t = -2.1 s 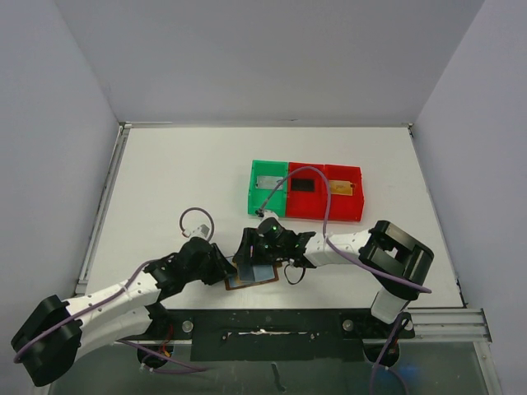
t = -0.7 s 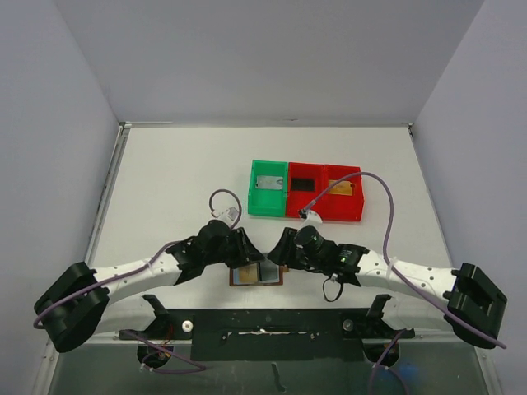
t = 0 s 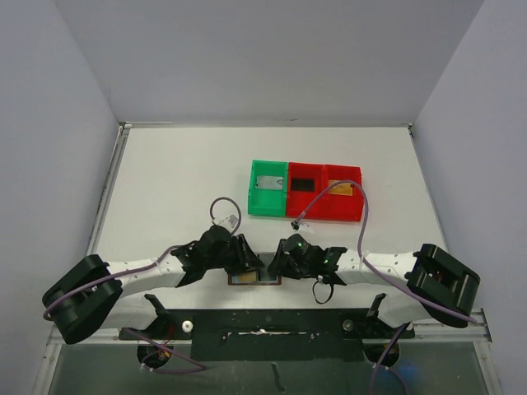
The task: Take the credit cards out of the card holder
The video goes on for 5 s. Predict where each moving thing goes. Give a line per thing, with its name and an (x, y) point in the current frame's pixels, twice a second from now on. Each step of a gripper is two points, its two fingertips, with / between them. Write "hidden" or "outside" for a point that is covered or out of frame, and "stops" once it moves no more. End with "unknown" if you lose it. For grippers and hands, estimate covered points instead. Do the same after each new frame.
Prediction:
brown card holder: (254, 269) (253, 267) (251, 266) (250, 266) (248, 267) (247, 267) (246, 269) (246, 270) stops
black credit card: (268, 269) (266, 267) (264, 266) (263, 266) (261, 265) (259, 265) (256, 266) (254, 267) (254, 268) (252, 268) (249, 268)
gold credit card: (245, 270) (244, 268) (242, 266) (241, 266) (239, 267) (238, 268) (238, 269) (237, 271) stops
left gripper: (264, 266)/(254, 270) (264, 265)/(254, 269) (263, 263)/(254, 268) (261, 263)/(253, 268) (257, 265)/(252, 269) (253, 266)/(250, 269) (250, 267)/(248, 269) (248, 269)/(246, 270) (247, 268)/(245, 270) (245, 268)/(243, 270) (242, 269)/(240, 271)
right gripper: (268, 270)/(276, 274) (268, 269)/(275, 274) (267, 268)/(274, 273) (266, 267)/(274, 272) (266, 266)/(273, 272) (265, 266)/(272, 272) (264, 267)/(271, 272) (259, 265)/(267, 269) (253, 263)/(263, 266) stops

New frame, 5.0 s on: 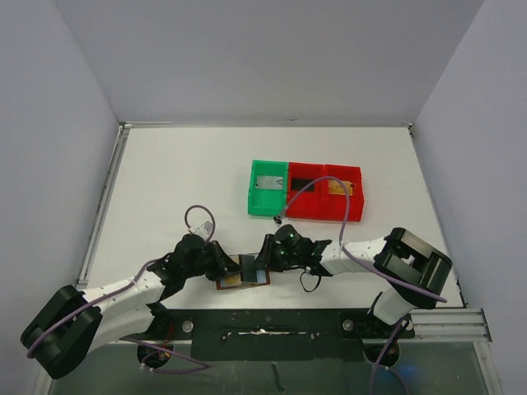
black credit card: (249, 268) (246, 269) (242, 271) (242, 271) (240, 269) (227, 260) (210, 251) (218, 251) (245, 248) (255, 247) (259, 247)
left gripper: (242, 269)/(240, 271) (240, 271)/(238, 272) (236, 272)/(234, 273) (236, 271)/(233, 273) (235, 270)/(232, 272) (223, 261)/(221, 263) (208, 253)/(206, 255) (215, 252)/(213, 255) (241, 250)/(240, 253) (250, 249)/(249, 251) (255, 249)/(254, 251)
right gripper: (254, 264)/(263, 268) (251, 265)/(261, 268) (254, 268)/(263, 271) (245, 265)/(255, 268) (244, 265)/(254, 269) (242, 265)/(252, 269) (232, 265)/(241, 267) (245, 265)/(255, 269) (259, 243)/(274, 255) (267, 247)/(282, 259) (268, 245)/(279, 254)

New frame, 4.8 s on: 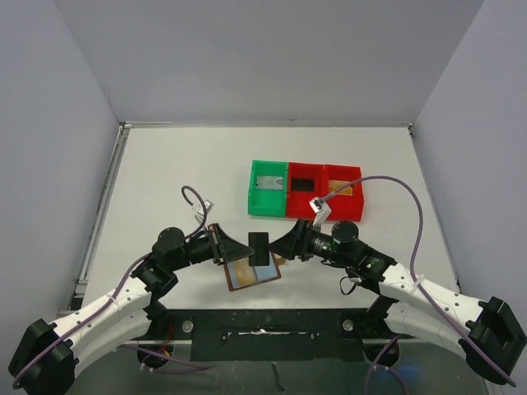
black credit card: (259, 249) (260, 246) (274, 235) (314, 203) (316, 188) hidden hidden hidden (301, 184) stops
left gripper: (254, 250)/(254, 253) (256, 248)/(255, 250) (255, 243)/(252, 246) (231, 223)/(225, 229) (193, 211)/(186, 219) (193, 214)/(187, 223) (194, 213)/(187, 222) (194, 213)/(187, 222) (197, 214)/(189, 223) (214, 238)/(204, 246) (226, 255)/(217, 261)
right gripper: (269, 245)/(285, 258) (266, 245)/(273, 251) (277, 235)/(280, 238) (317, 205)/(320, 208) (318, 187)/(321, 192) (299, 186)/(302, 190) (297, 187)/(300, 191) (295, 187)/(298, 190) (293, 181)/(301, 187) (272, 205)/(286, 215) (253, 247)/(265, 252)

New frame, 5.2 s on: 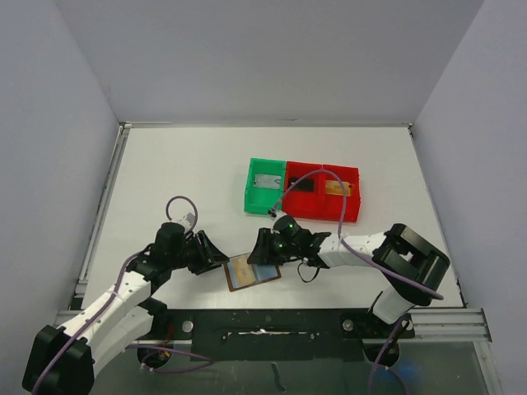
gold credit card: (243, 271) (243, 271) (244, 271) (250, 270) (256, 270) (260, 269) (261, 268) (259, 268) (262, 263) (276, 245) (307, 211)
left gripper: (229, 259)/(221, 265) (231, 266)/(224, 270) (234, 272)/(227, 275) (232, 272)/(226, 274) (230, 272)/(225, 274) (233, 266)/(226, 270) (243, 262)/(233, 265) (247, 272)/(239, 273) (247, 270)/(238, 272) (249, 265)/(239, 268) (248, 260)/(237, 265)
right gripper: (248, 261)/(258, 264) (247, 264)/(256, 266) (247, 267)/(254, 268) (255, 268)/(260, 270) (263, 268)/(266, 270) (267, 266)/(270, 268) (267, 266)/(270, 268) (262, 266)/(265, 269) (260, 264)/(264, 266) (278, 245)/(281, 248) (309, 214)/(312, 217)

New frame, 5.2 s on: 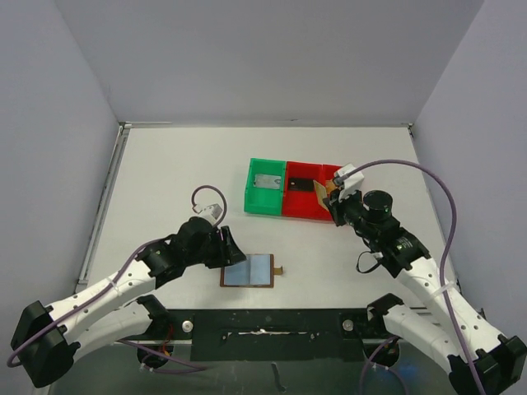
gold credit card: (322, 195) (330, 191) hidden hidden hidden hidden hidden hidden (338, 188) stops
left gripper: (246, 258)/(236, 264) (244, 257)/(233, 262) (240, 251)/(229, 256) (235, 247)/(224, 252) (234, 248)/(223, 253) (233, 249)/(222, 254) (232, 251)/(221, 256) (231, 252)/(220, 257) (231, 255)/(220, 260) (231, 261)/(219, 265) (232, 265)/(221, 268)
right gripper: (324, 200)/(327, 203) (330, 195)/(334, 198) (331, 193)/(335, 197) (329, 191)/(332, 194) (328, 190)/(332, 193) (327, 190)/(331, 193) (325, 190)/(331, 193) (322, 186)/(334, 193) (304, 192)/(317, 203) (267, 233)/(278, 245) (256, 271)/(263, 276)

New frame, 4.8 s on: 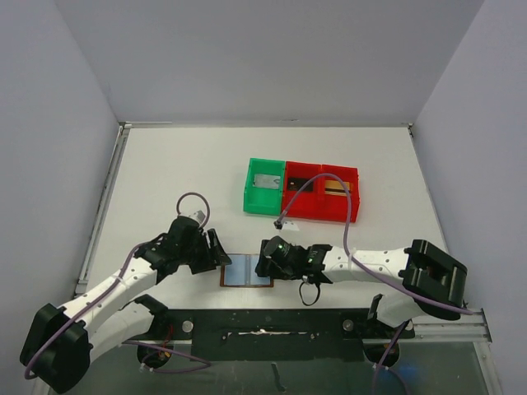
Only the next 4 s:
left gripper: (231, 263)/(220, 267) (233, 268)/(222, 272) (235, 271)/(227, 274) (235, 272)/(226, 274) (232, 268)/(224, 271) (231, 269)/(224, 272) (235, 271)/(228, 273) stops
right gripper: (256, 271)/(263, 276) (254, 271)/(262, 276) (248, 270)/(256, 274) (249, 267)/(258, 271) (246, 267)/(255, 270) (245, 267)/(254, 270) (248, 267)/(257, 270) (250, 268)/(259, 271) (254, 265)/(263, 268)

